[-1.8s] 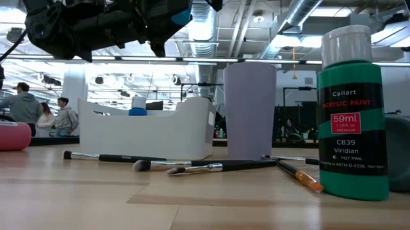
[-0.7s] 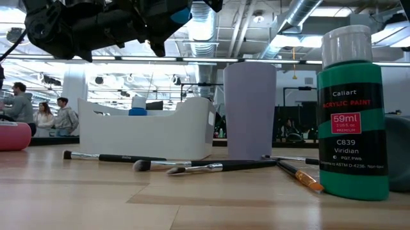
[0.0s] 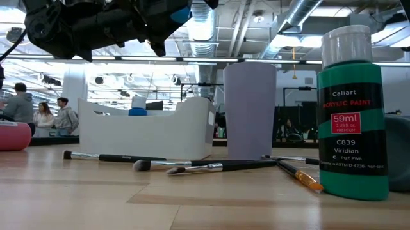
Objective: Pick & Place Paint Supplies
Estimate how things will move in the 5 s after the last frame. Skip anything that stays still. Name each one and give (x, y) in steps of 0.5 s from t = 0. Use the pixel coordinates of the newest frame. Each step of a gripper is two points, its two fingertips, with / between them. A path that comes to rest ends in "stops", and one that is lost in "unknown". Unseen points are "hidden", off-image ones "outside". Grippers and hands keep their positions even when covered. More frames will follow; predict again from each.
robot's left gripper: (188, 10)/(185, 2) (189, 11)/(185, 2) (189, 12)/(186, 3) (188, 10)/(185, 1) (189, 11)/(185, 2) (188, 8)/outside (189, 12)/(185, 2) (187, 6)/outside (187, 4)/outside stops
robot's right gripper: outside outside outside outside outside/(161, 8) outside outside outside outside outside outside

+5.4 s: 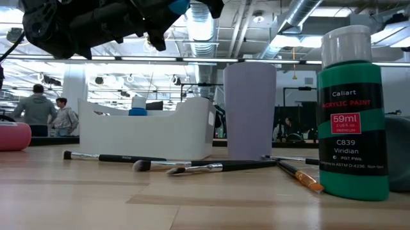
light blue paint bottle: (184, 1) (182, 0) (181, 0) (180, 0) hidden hidden (193, 0) (192, 0) (194, 0) (168, 0) (138, 37)
robot's left gripper: (187, 2)/outside (187, 2)/outside outside outside outside outside outside outside (193, 19)/outside (123, 5)/outside (123, 8)/outside
robot's right gripper: outside outside outside outside outside outside outside outside outside outside (122, 29)/(131, 38)

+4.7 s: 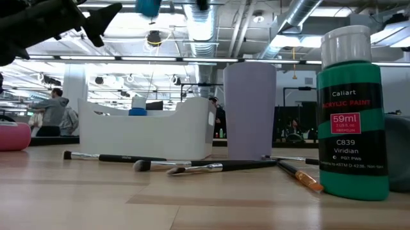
light blue paint bottle: (150, 0) (130, 61) (133, 65) (135, 68) (131, 79) (133, 106) (134, 116) (132, 116) (130, 113) (125, 114) hidden
lavender cup: (250, 111) (250, 111) (250, 111) (250, 111) (250, 111) (250, 111) (250, 111) (250, 111) (250, 111) (256, 109) (259, 105)
angled gray-bristled brush: (195, 164) (195, 164) (195, 164) (195, 164) (195, 164) (195, 164) (195, 164) (195, 164) (195, 164) (194, 164) (185, 164)
orange-bristled paintbrush: (299, 175) (299, 175) (299, 175) (299, 175) (299, 175) (299, 175) (299, 175) (299, 175) (299, 175) (297, 174) (311, 174)
small-tipped black brush: (310, 161) (310, 161) (310, 161) (310, 161) (310, 161) (310, 161) (310, 161) (310, 161) (310, 161) (321, 164) hidden
robot's left gripper: (121, 5)/outside (128, 15)/outside (151, 44)/(142, 32) (151, 45)/(142, 33) (151, 45)/(143, 34) (153, 49)/(147, 38) stops
robot's right gripper: outside (116, 50)/(126, 57) (118, 54)/(129, 60) (121, 58)/(131, 64) (123, 86)/(133, 90) (119, 101)/(130, 104) (119, 106)/(130, 110) (116, 104)/(128, 109) (117, 104)/(129, 108) (114, 100)/(127, 105) (106, 108)/(120, 112)

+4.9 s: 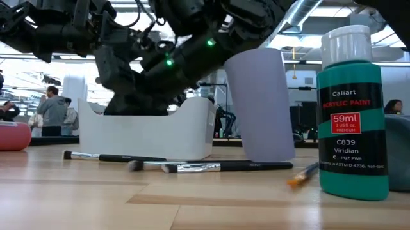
lavender cup: (261, 105) (252, 106) stops
angled gray-bristled brush: (190, 164) (168, 165) stops
orange-bristled paintbrush: (307, 173) (324, 176) stops
robot's right gripper: (108, 111)/(121, 115) (108, 111)/(121, 114) (107, 112)/(124, 116) (107, 112)/(124, 116) (102, 111)/(127, 116) (103, 108)/(127, 114) (106, 79)/(130, 86) (123, 42)/(144, 53) outside/(194, 7) outside outside

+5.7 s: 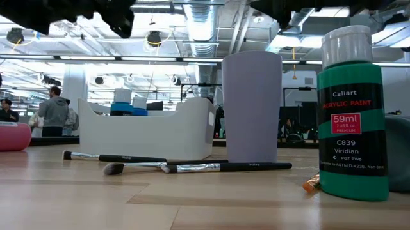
robot's left gripper: outside outside (44, 37)/outside (69, 141)/(51, 139) (88, 133)/(73, 133) (86, 149)/(74, 152) (88, 154)/(78, 157) (81, 157)/(70, 160) (80, 158)/(69, 160) (79, 158)/(69, 159) (72, 161)/(64, 161)
robot's right gripper: outside/(250, 4) outside/(241, 10) outside/(240, 5) outside/(240, 9) outside/(240, 10) outside/(240, 10) outside/(240, 11) (246, 8)/(241, 27) (198, 21)/(194, 41) (173, 14)/(170, 40) (165, 50)/(169, 63)

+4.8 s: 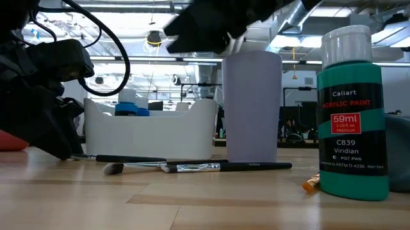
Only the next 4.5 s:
flat-tipped black brush: (112, 158) (113, 159) (114, 160) (107, 159) (102, 144) (109, 114) (119, 88) (125, 74) (126, 71) (128, 68)
robot's left gripper: (76, 159)/(65, 159) (63, 163)/(61, 163) (55, 179)/(54, 179) (54, 170)/(54, 170) (57, 159)/(57, 159) (71, 112)/(71, 112) (82, 101)/(82, 101) (93, 85)/(93, 85) (95, 81)/(95, 81) (95, 81)/(95, 81)
robot's right gripper: (165, 37)/(168, 53) (166, 54)/(169, 67) (165, 53)/(169, 65) (165, 59)/(168, 70) (164, 57)/(168, 71) (164, 55)/(167, 71) (164, 51)/(166, 70) (164, 50)/(166, 69) (163, 52)/(164, 64) (163, 56)/(164, 61)

